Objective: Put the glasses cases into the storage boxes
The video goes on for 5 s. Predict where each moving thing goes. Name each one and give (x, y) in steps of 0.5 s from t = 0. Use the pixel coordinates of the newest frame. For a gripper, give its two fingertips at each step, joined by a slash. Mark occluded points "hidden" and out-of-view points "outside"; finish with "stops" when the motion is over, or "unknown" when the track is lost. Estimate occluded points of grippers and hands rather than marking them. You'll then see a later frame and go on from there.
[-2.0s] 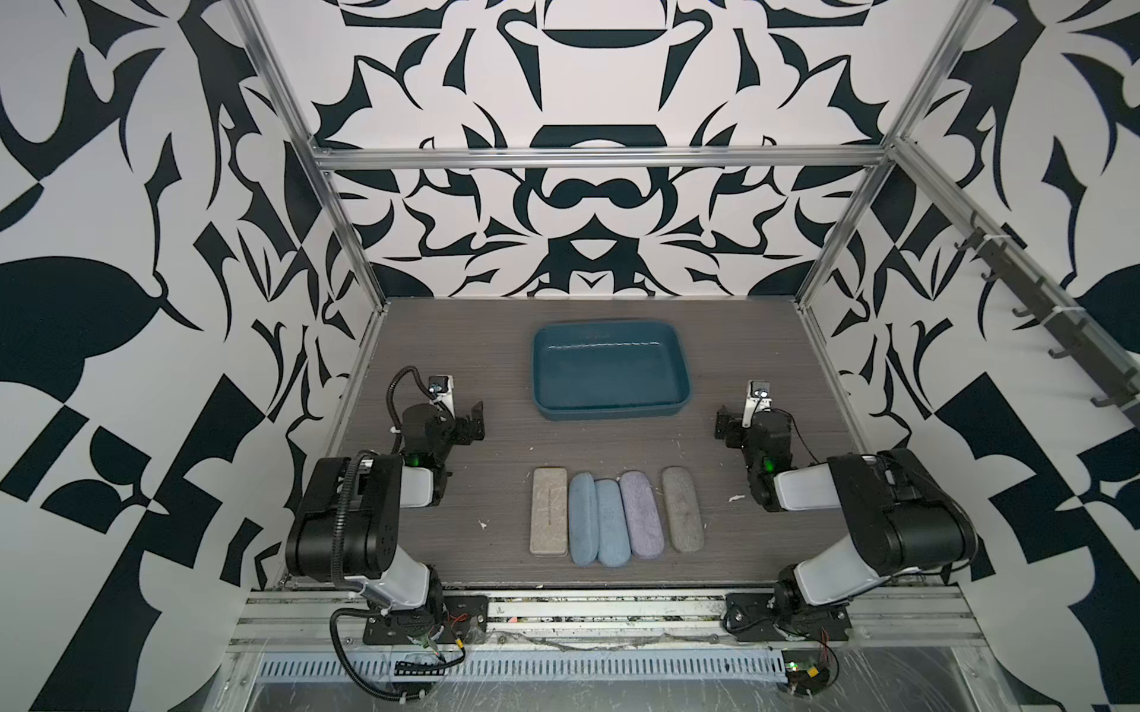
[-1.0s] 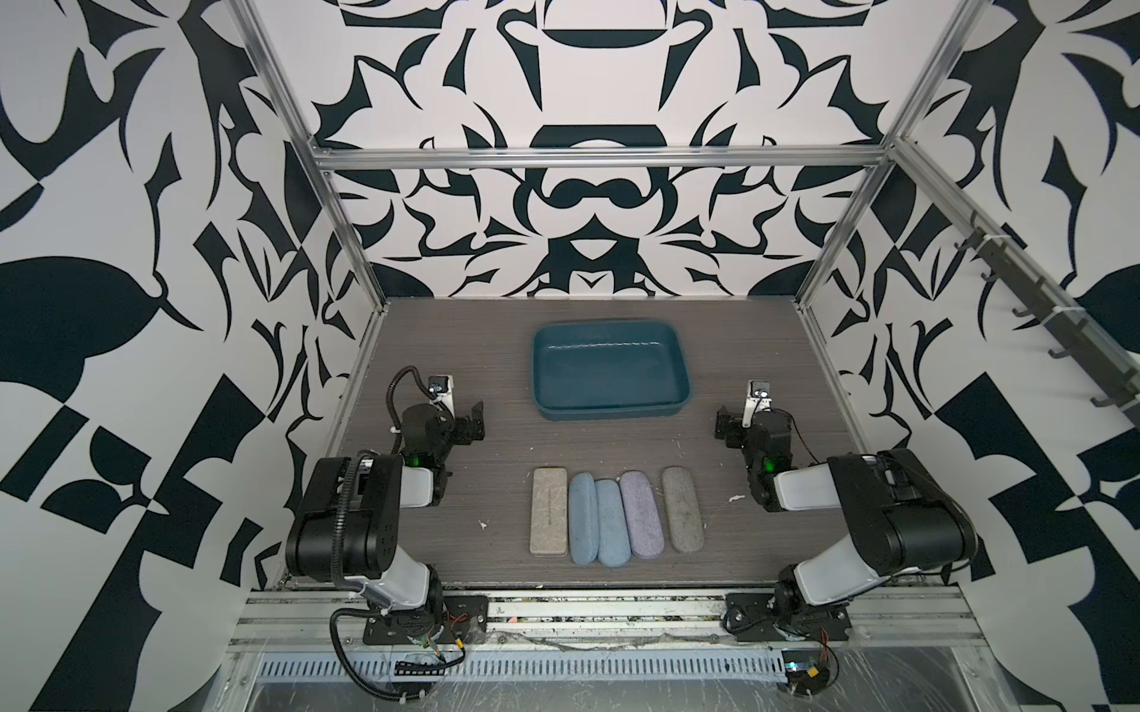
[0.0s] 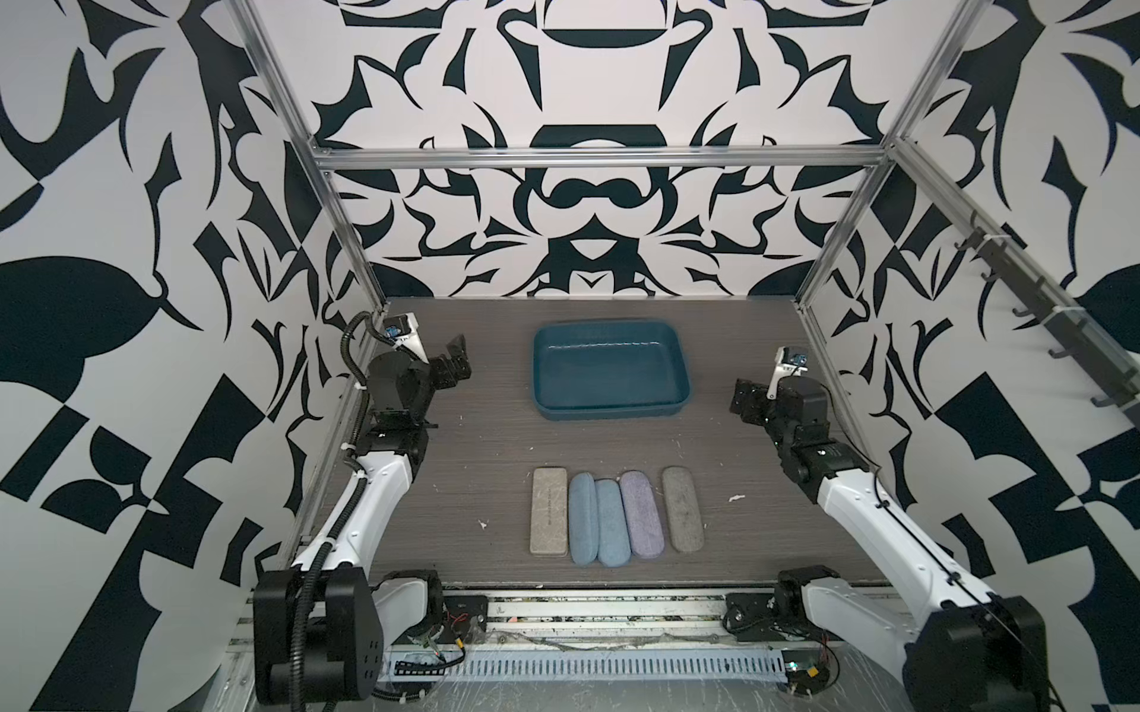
gray rounded glasses case: (682, 509) (682, 509) (682, 509) (682, 509) (685, 509) (690, 503) (678, 448) (663, 379) (654, 369) stops
robot's left gripper: (417, 346)/(463, 338) (433, 360)/(474, 349) (441, 368)/(480, 355) (443, 365)/(481, 353) (443, 365)/(482, 353) (444, 368)/(483, 356) (445, 369)/(484, 357) (450, 370)/(487, 358) stops
robot's right gripper: (737, 381)/(779, 391) (688, 436)/(727, 442) (672, 500)/(713, 501) (658, 518)/(699, 515) (658, 517)/(692, 513) (666, 512)/(694, 509) (657, 456)/(686, 451) (643, 382)/(671, 380) (635, 364)/(659, 363) (631, 368)/(654, 366) (632, 373)/(660, 371)

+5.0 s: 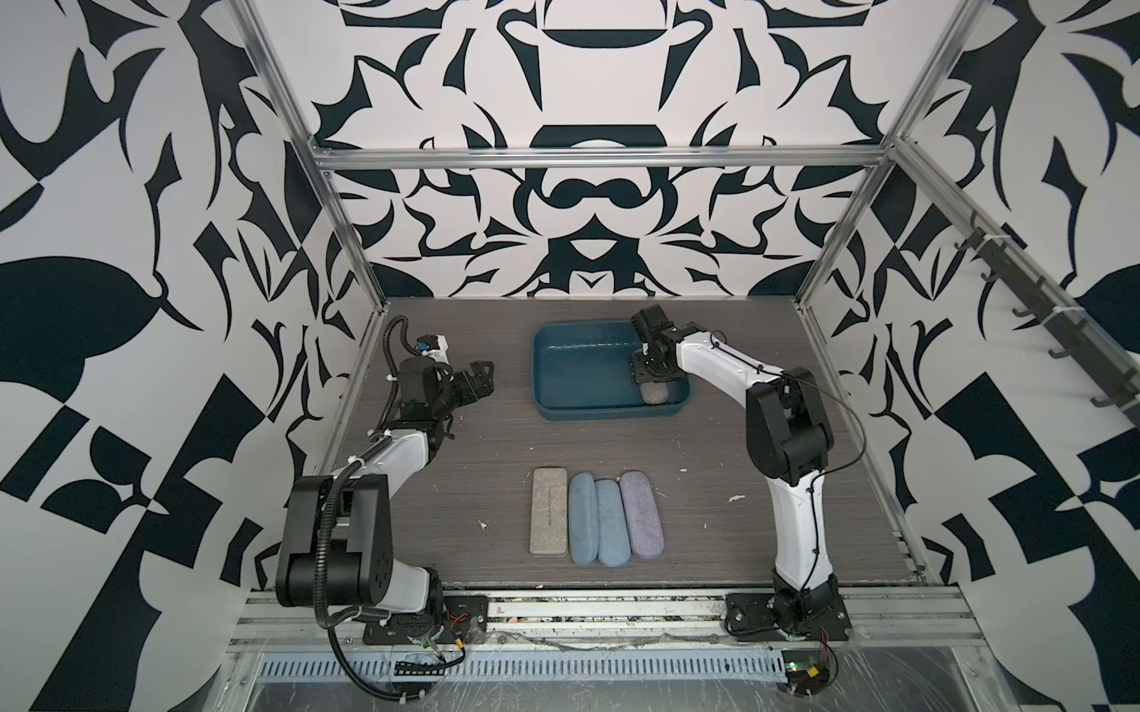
purple glasses case: (641, 514) (641, 514) (641, 514) (641, 514) (641, 514) (641, 514) (645, 512) (653, 501) (653, 442) (643, 367) (623, 369)
robot's left gripper: (455, 377)/(491, 365) (455, 377)/(491, 365) (455, 375)/(491, 364) (453, 364)/(490, 352) (474, 369)/(514, 362) (475, 376)/(515, 368) (476, 378)/(515, 370) stops
robot's right gripper: (632, 373)/(661, 371) (635, 362)/(668, 360) (642, 359)/(678, 354) (634, 477)/(669, 463) (622, 523)/(658, 509) (613, 523)/(648, 510) (617, 526)/(649, 515) (623, 522)/(650, 514) (630, 450)/(659, 441) (622, 362)/(649, 358) (600, 376)/(624, 373)

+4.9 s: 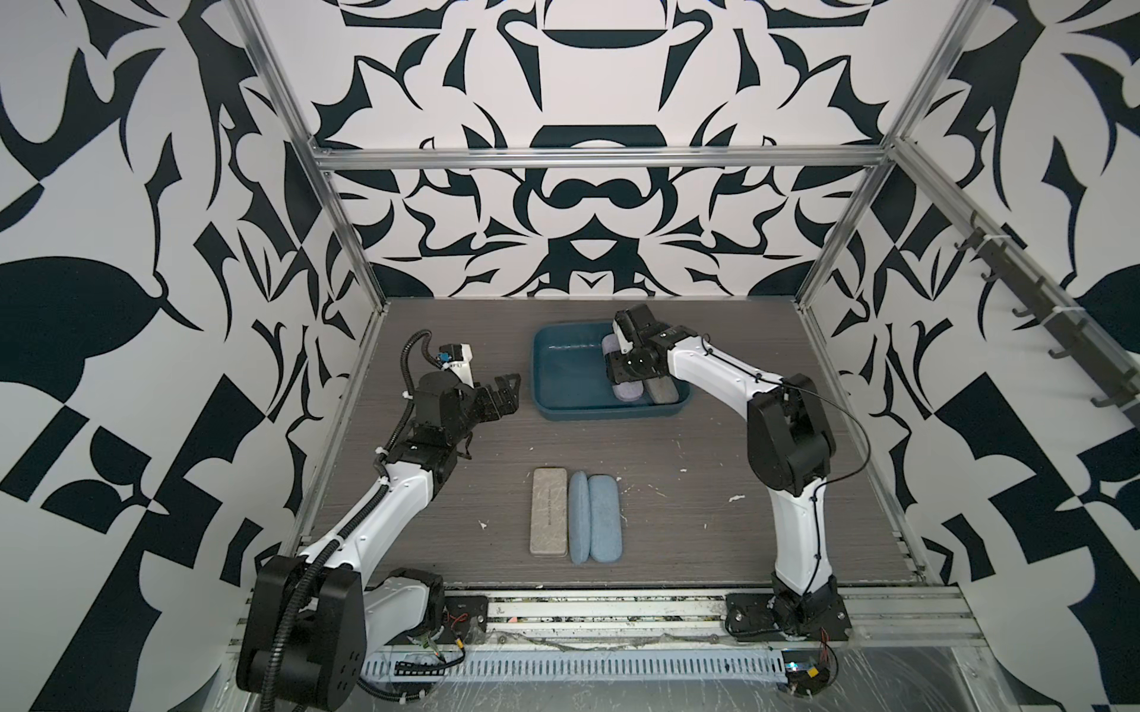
beige rectangular glasses case: (549, 511) (549, 511) (549, 511) (549, 511) (549, 511) (549, 511) (549, 510) (550, 505) (556, 475) (566, 397) (571, 370)
robot's left gripper: (480, 385)/(519, 377) (480, 384)/(519, 377) (479, 385)/(518, 378) (495, 409)/(535, 400) (524, 482)/(572, 480) (522, 508)/(568, 505) (530, 511)/(567, 511) (530, 509)/(564, 508) (539, 473)/(574, 473) (549, 393)/(583, 392) (560, 365)/(590, 363)
robot's right gripper: (603, 370)/(627, 366) (599, 379)/(624, 375) (597, 379)/(626, 374) (610, 333)/(643, 328) (648, 358)/(685, 352) (662, 372)/(698, 367) stops

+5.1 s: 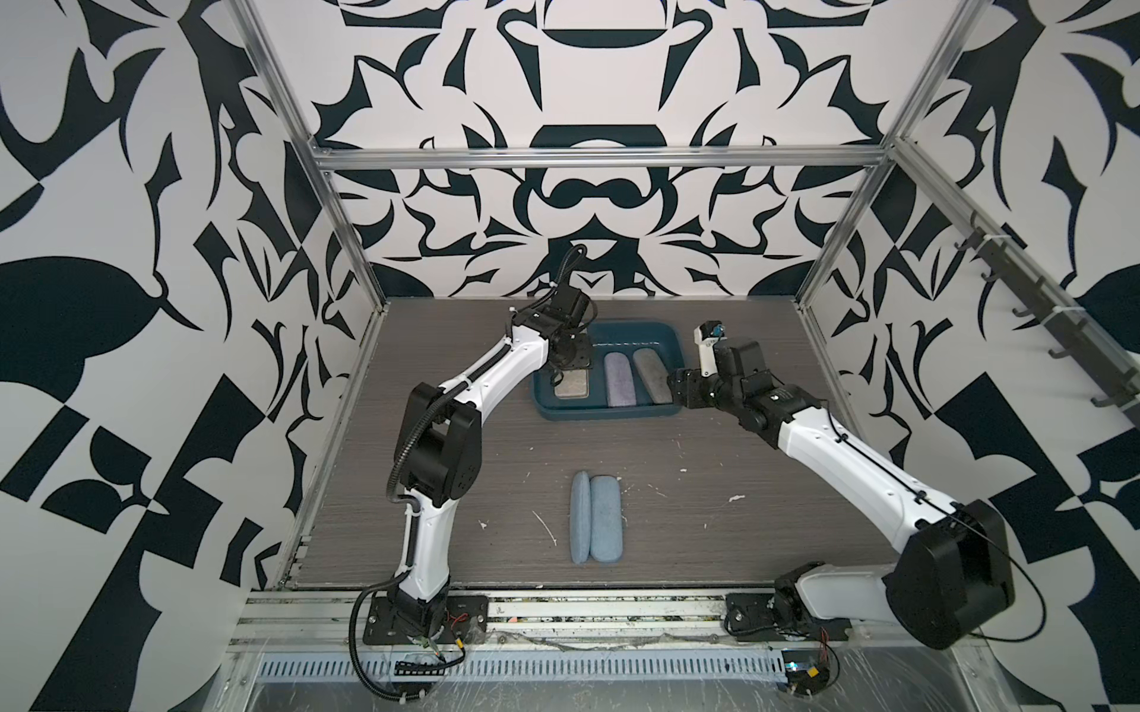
robot's left gripper: (557, 361)/(587, 359) (553, 363)/(581, 362) (545, 370)/(573, 368) (544, 375)/(574, 373) (543, 371)/(580, 368) (556, 336)/(597, 331) (551, 406)/(597, 409) (543, 479)/(588, 482) (560, 502)/(602, 505) (569, 515)/(604, 520) (571, 513)/(589, 516)

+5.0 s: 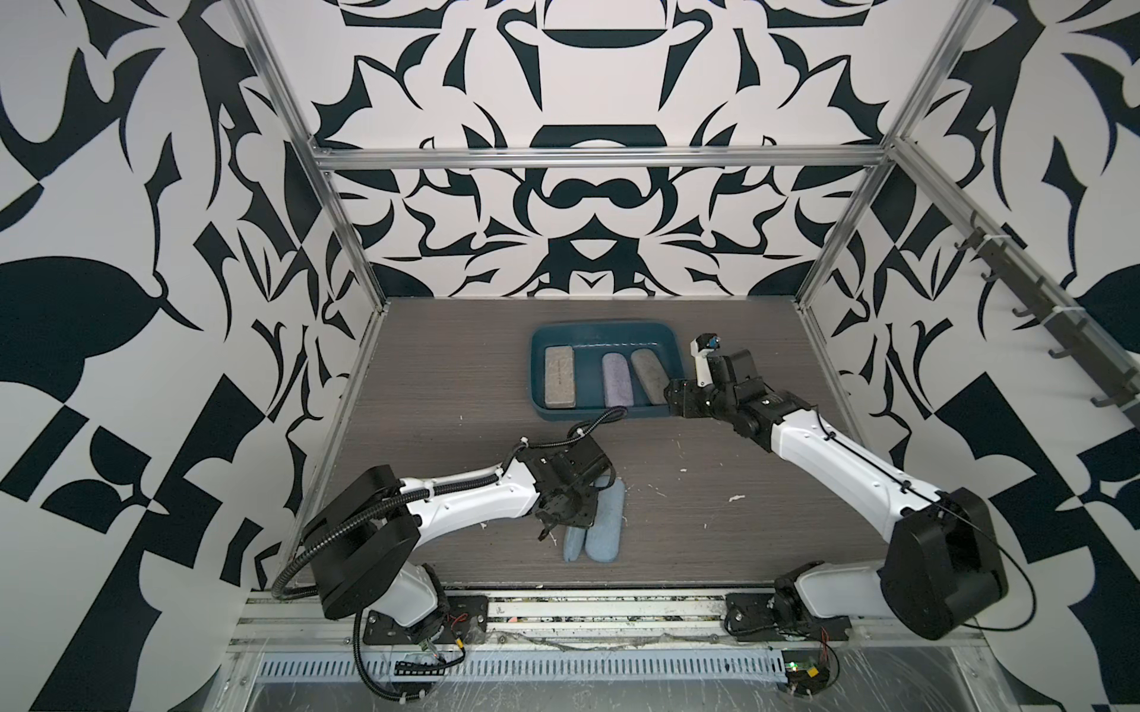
blue glasses case: (577, 516) (584, 467) (591, 418) (602, 356) (598, 376) (593, 377) stops
robot's left gripper: (571, 513)/(589, 516) (567, 493)/(582, 496) (585, 417)/(600, 416) (596, 357)/(609, 353) (593, 361)/(606, 356) (583, 365)/(596, 361) (569, 362)/(589, 358) (582, 348)/(621, 349) (572, 464)/(622, 476) (575, 508)/(622, 524) (588, 522)/(619, 533)

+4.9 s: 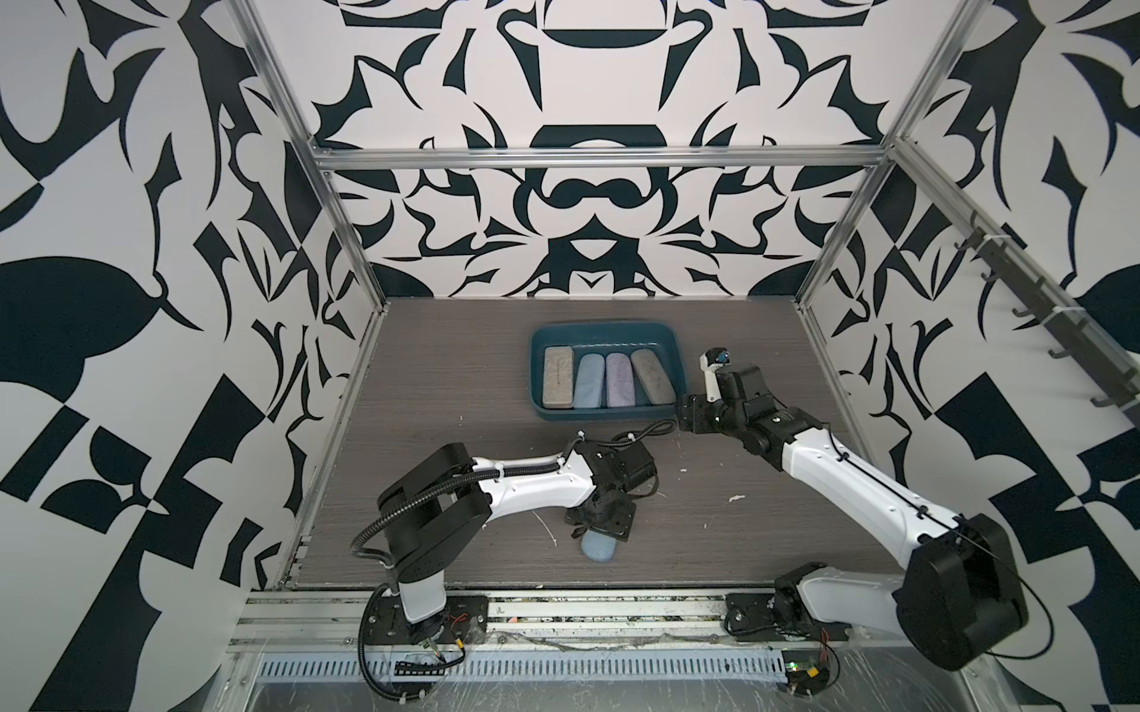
blue glasses case: (606, 518) (606, 513) (597, 424) (579, 356) (580, 363) stops
robot's left gripper: (586, 520)/(621, 532) (589, 517)/(618, 527) (580, 428)/(610, 433) (565, 358)/(592, 358) (568, 372)/(593, 372) (563, 377)/(596, 377) (558, 340)/(601, 337) (469, 333)/(519, 330) (417, 415)/(465, 409) (426, 408)/(470, 404) (428, 401)/(473, 397)
robot's right gripper: (673, 404)/(707, 404) (674, 403)/(708, 403) (674, 402)/(709, 402) (675, 402)/(709, 402) (675, 402)/(710, 403) (675, 403)/(709, 403) (675, 403)/(710, 403) (713, 386)/(752, 391) (739, 390)/(783, 398) (735, 398)/(784, 406) (729, 407)/(774, 413)

